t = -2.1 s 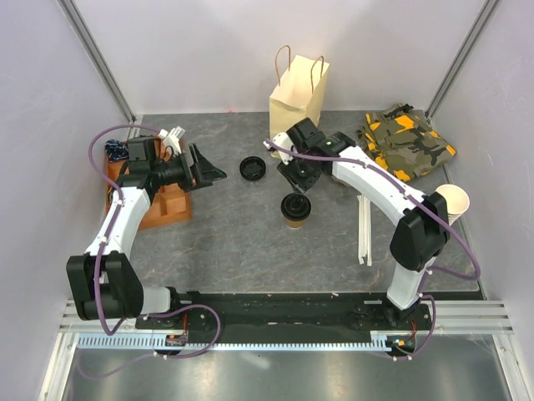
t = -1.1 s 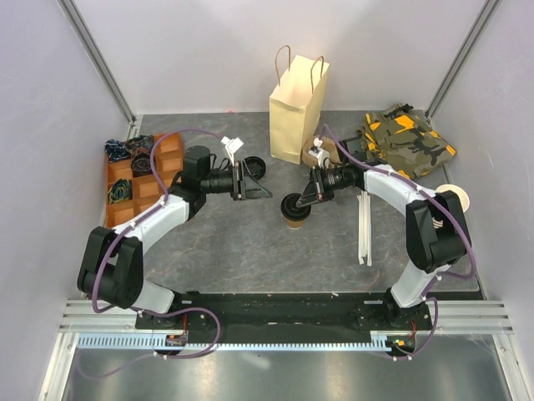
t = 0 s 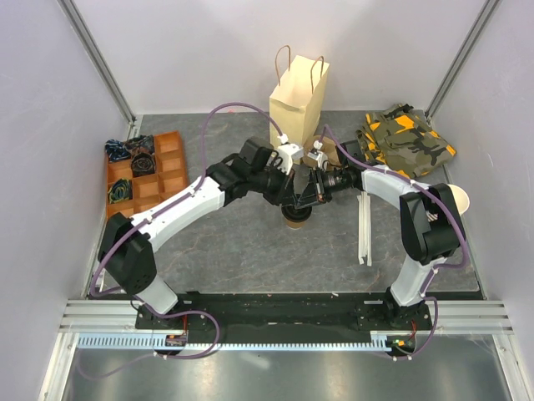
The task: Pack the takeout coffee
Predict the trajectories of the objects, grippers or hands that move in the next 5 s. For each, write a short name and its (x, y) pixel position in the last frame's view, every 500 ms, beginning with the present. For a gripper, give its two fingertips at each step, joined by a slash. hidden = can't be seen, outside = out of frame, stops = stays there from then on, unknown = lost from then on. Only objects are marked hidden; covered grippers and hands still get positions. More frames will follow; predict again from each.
robot's left gripper: (296, 201)/(296, 201) (291, 197)/(295, 203) (291, 207)/(294, 212) (290, 205)/(295, 212) (285, 195)/(293, 206) (295, 196)/(299, 201) (292, 198)/(295, 199) (295, 205)/(298, 205) stops
robot's right gripper: (297, 207)/(297, 207) (296, 207)/(296, 207) (295, 207)/(295, 207) (295, 206)/(295, 206) (294, 197)/(294, 197) (311, 194)/(311, 194) (316, 197)/(316, 196) (307, 195)/(310, 194) (307, 192)/(311, 190) (307, 199)/(309, 198) (305, 200)/(308, 198)

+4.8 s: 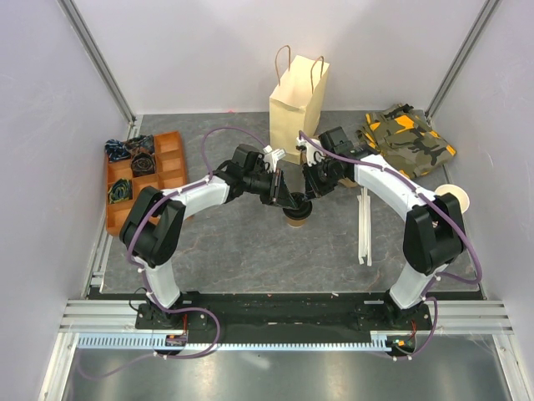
robot's left gripper: (295, 207)/(296, 207) (295, 205)/(298, 205) (295, 197)/(298, 197) (295, 201)/(298, 201) (294, 205)/(297, 205) (292, 203)/(295, 202) (293, 204)/(295, 204) (293, 204)/(295, 204) (293, 204)/(294, 203) (292, 203)/(294, 203) (291, 192)/(297, 192)
robot's right gripper: (306, 199)/(308, 199) (303, 199)/(307, 197) (302, 199)/(305, 198) (307, 204)/(309, 203) (302, 195)/(305, 194) (302, 188)/(305, 186) (304, 199)/(308, 197) (305, 209)/(308, 207) (300, 193)/(304, 191) (301, 201)/(304, 199) (297, 182)/(302, 180)

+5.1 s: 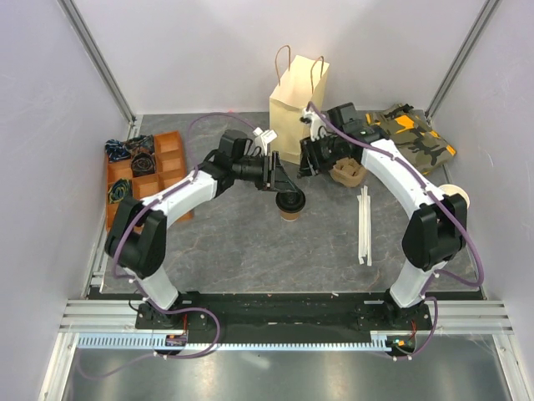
brown coffee cup with black lid: (290, 204) (290, 204) (289, 204) (281, 202) (262, 195) (244, 187) stops
robot's left gripper: (291, 190)/(297, 189) (258, 189)/(267, 187) (237, 184)/(246, 179) (222, 171)/(230, 166) (208, 168)/(216, 161) (202, 167)/(209, 160) (208, 167)/(215, 165) (235, 173)/(237, 173) (232, 173)/(234, 173) (235, 168)/(237, 168) (238, 179)/(239, 179)
robot's right gripper: (299, 176)/(305, 174) (308, 199)/(318, 195) (305, 217)/(313, 203) (291, 217)/(295, 202) (270, 209)/(277, 195) (250, 199)/(258, 187) (257, 179)/(265, 169) (244, 170)/(245, 170) (247, 180)/(247, 180) stops

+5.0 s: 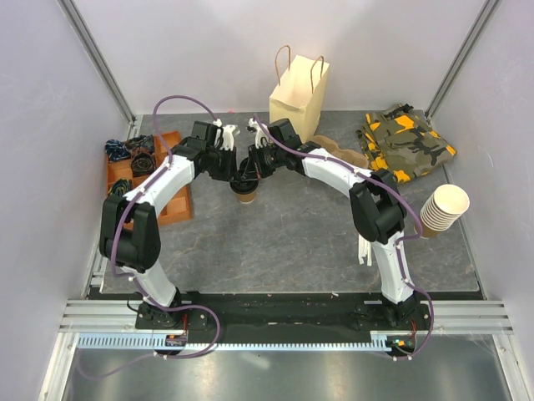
brown coffee cup with black lid: (244, 186) (244, 186) (244, 186) (244, 186) (244, 186) (241, 183) (232, 173) (221, 165) stops
robot's left gripper: (238, 179)/(239, 179) (235, 175)/(237, 175) (234, 181)/(236, 181) (219, 165)/(229, 165) (211, 162)/(220, 160) (210, 161)/(218, 159) (202, 162)/(211, 159) (199, 163)/(209, 159) (202, 164)/(212, 161) stops
robot's right gripper: (245, 179)/(245, 179) (244, 179)/(244, 179) (244, 180)/(244, 180) (238, 176)/(246, 171) (259, 198)/(266, 191) (251, 205)/(259, 198) (235, 191)/(243, 186) (227, 184)/(237, 177) (258, 174)/(271, 156) (338, 181)/(347, 171) (346, 180)/(353, 172)

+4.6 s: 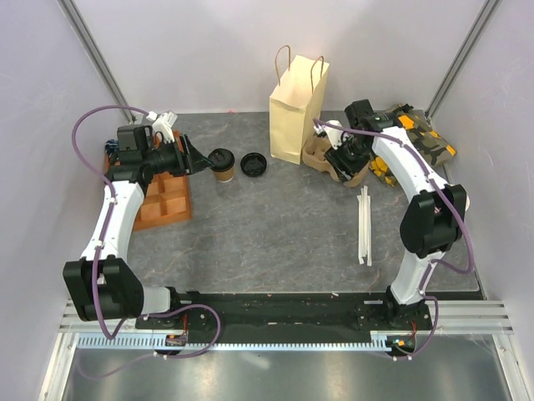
single cardboard cup carrier: (335, 157) (335, 157) (335, 157) (336, 157) (336, 156) (337, 156) (339, 156) (343, 160) (342, 161) (343, 169) (339, 174)
stack of cardboard cup carriers: (335, 161) (335, 161) (335, 161) (335, 161) (335, 161) (335, 163) (337, 165) (340, 170) (340, 171) (341, 179) (337, 186)
robot's left gripper: (202, 164)/(213, 163) (203, 167)/(213, 165) (203, 167)/(214, 165) (203, 167)/(213, 165) (202, 167)/(213, 165) (202, 167)/(213, 165) (202, 167)/(213, 165) (203, 166)/(213, 164) (204, 166)/(215, 164) (205, 166)/(215, 164) (246, 166)/(255, 166)
robot's right gripper: (342, 182)/(350, 173) (345, 179)/(352, 172) (345, 178)/(350, 173) (347, 178)/(351, 174) (349, 176)/(350, 175) (350, 172)/(350, 171) (352, 164)/(352, 164) (355, 160)/(355, 160) (353, 159)/(353, 159) (350, 158)/(350, 158) (346, 171)/(346, 171)

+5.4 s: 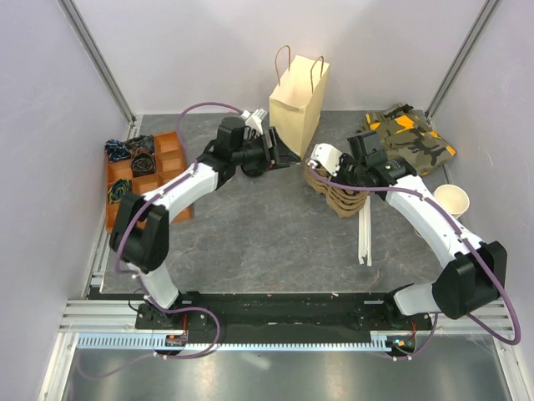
single cardboard cup carrier: (337, 180) (335, 181) (335, 181) (335, 181) (335, 181) (335, 181) (334, 182) (330, 182) (324, 181) (318, 181) (279, 182)
robot's left gripper: (290, 164)/(301, 160) (304, 167)/(314, 160) (304, 167)/(312, 161) (305, 169)/(311, 164) (306, 169)/(311, 164) (306, 168)/(312, 163) (309, 166)/(312, 163) (316, 155)/(316, 155) (321, 151)/(321, 151) (310, 158)/(310, 158) (247, 172)/(247, 172)
robot's right gripper: (345, 179)/(345, 179) (343, 183)/(343, 183) (342, 183)/(342, 183) (341, 184)/(341, 184) (341, 184)/(341, 184) (341, 184)/(341, 184) (339, 185)/(339, 185) (338, 188)/(338, 188) (340, 190)/(340, 190) (340, 194)/(351, 169) (327, 193)/(345, 169)

